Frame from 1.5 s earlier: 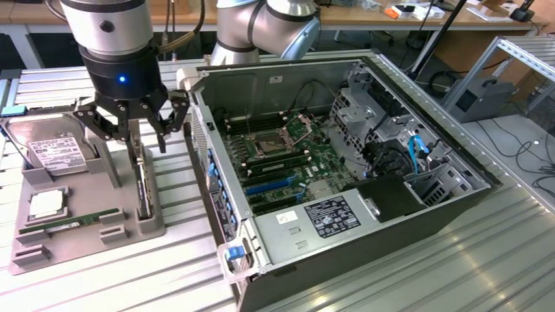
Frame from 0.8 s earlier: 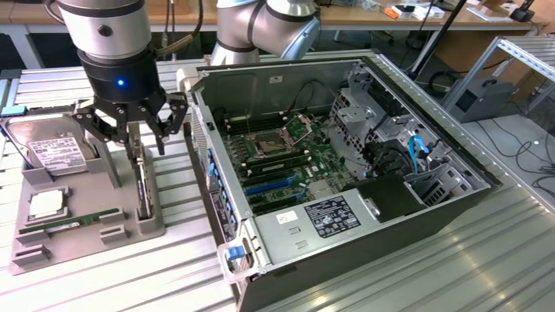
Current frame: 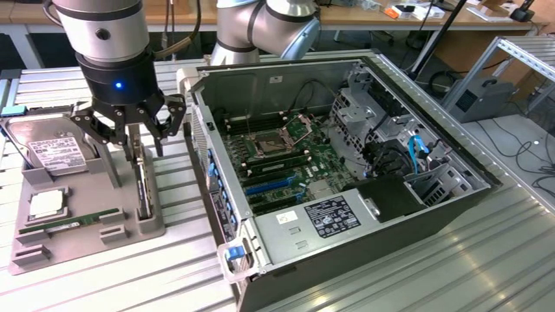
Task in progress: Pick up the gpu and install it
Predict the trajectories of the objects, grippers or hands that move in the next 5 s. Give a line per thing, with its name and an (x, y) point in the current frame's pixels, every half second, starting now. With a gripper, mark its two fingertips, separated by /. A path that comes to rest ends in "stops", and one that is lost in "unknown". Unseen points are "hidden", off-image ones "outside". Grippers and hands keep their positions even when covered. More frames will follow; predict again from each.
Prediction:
gripper: (216, 141)/(192, 143) (215, 142)/(192, 144) (214, 144)/(191, 146) (214, 145)/(191, 147) (214, 145)/(191, 147) (214, 147)/(191, 149) (214, 148)/(191, 150) (213, 150)/(190, 152) stops

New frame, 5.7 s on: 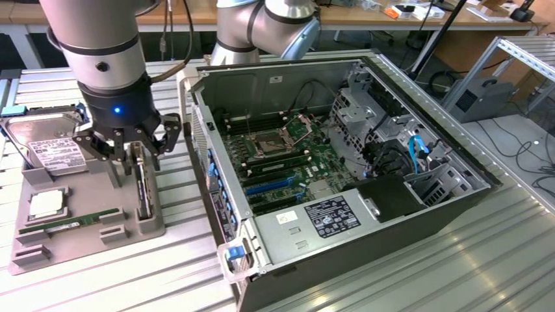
gripper: (212, 155)/(189, 157) (211, 157)/(189, 159) (210, 159)/(188, 161) (210, 161)/(188, 163) (210, 162)/(188, 165) (210, 164)/(189, 167) (210, 166)/(189, 168) (209, 166)/(190, 168) (204, 167)/(195, 168) stops

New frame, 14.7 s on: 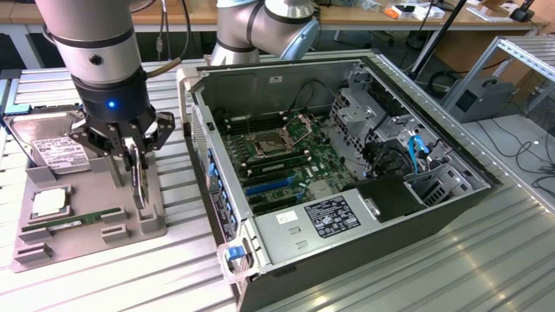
graphics card: (138, 167) (138, 167) (138, 166) (137, 166) (137, 165) (137, 164) (136, 163) (136, 161) (135, 159) stops
gripper: (203, 152)/(192, 153) (203, 152)/(192, 153) (203, 151)/(192, 152) (203, 150)/(192, 151) (203, 149)/(192, 150) (203, 149)/(192, 150) (202, 148)/(192, 149) (202, 147)/(192, 148) (202, 145)/(191, 146) stops

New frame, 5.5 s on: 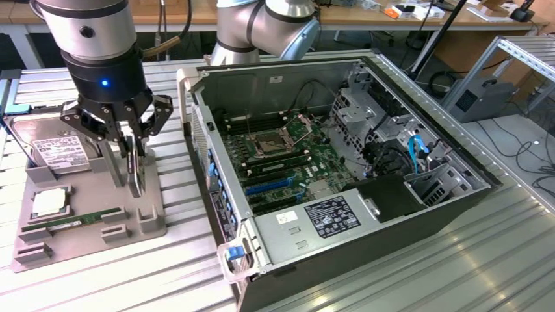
graphics card: (134, 154) (134, 152) (133, 149) (132, 147) (131, 144) (130, 141) (129, 138) (128, 133) (128, 130) (127, 126) (126, 123)
gripper: (201, 139)/(191, 140) (201, 137)/(190, 138) (201, 135)/(190, 135) (201, 132)/(190, 133) (200, 129)/(189, 130) (200, 126)/(189, 127) (200, 123)/(188, 123) (199, 118)/(188, 119) (199, 115)/(187, 116) (199, 112)/(187, 113) (198, 108)/(186, 108)

